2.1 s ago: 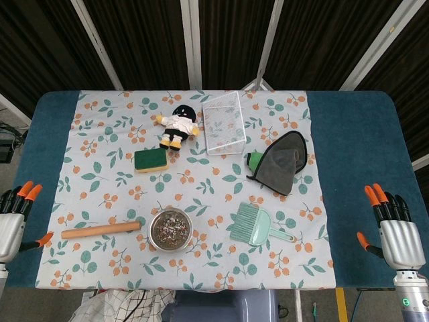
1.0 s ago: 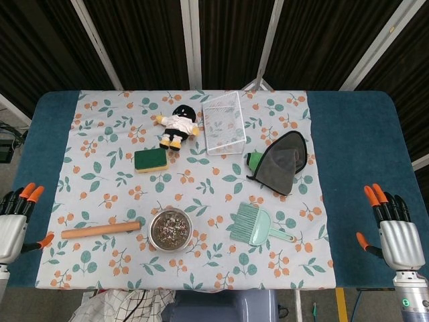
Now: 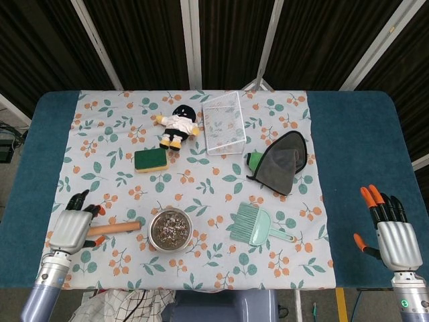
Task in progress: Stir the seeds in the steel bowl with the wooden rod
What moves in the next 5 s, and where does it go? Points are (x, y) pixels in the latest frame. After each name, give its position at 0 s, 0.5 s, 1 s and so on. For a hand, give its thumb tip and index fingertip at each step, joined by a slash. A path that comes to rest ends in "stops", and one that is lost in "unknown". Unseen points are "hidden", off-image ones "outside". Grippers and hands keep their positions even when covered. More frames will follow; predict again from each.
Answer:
wooden rod: (101, 230) (101, 230) (101, 230) (101, 232) (100, 239) (97, 224) (110, 198) (153, 197) (173, 207) (174, 217) (172, 222)
left robot hand: (104, 237)/(104, 213) (122, 235)/(121, 216) (129, 234)/(128, 219) (131, 234)/(128, 221) (130, 231)/(125, 221) (125, 214)/(119, 204) (132, 190)/(125, 178) (165, 192)/(158, 180) (181, 206)/(175, 193) (183, 217)/(178, 203) (179, 223)/(175, 209)

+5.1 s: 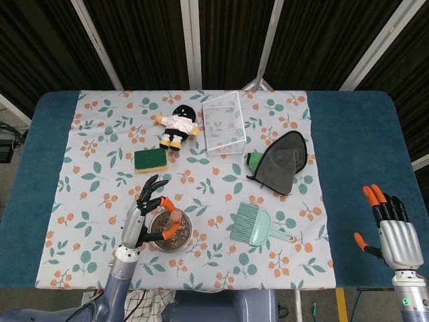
wooden rod: (172, 223) (171, 223) (173, 223) (173, 223) (168, 223) (165, 219) (163, 212) (140, 206) (91, 197) (87, 202) (96, 201)
steel bowl of seeds: (170, 230) (170, 230) (170, 230) (170, 230) (165, 232) (162, 233) stops
left robot hand: (178, 224)/(174, 210) (178, 224)/(173, 210) (181, 224)/(177, 211) (182, 225)/(177, 212) (177, 225)/(172, 211) (173, 221)/(169, 207) (171, 215)/(167, 201) (154, 209)/(151, 196) (120, 199)/(117, 187) (117, 203)/(115, 192) (121, 206)/(122, 192)

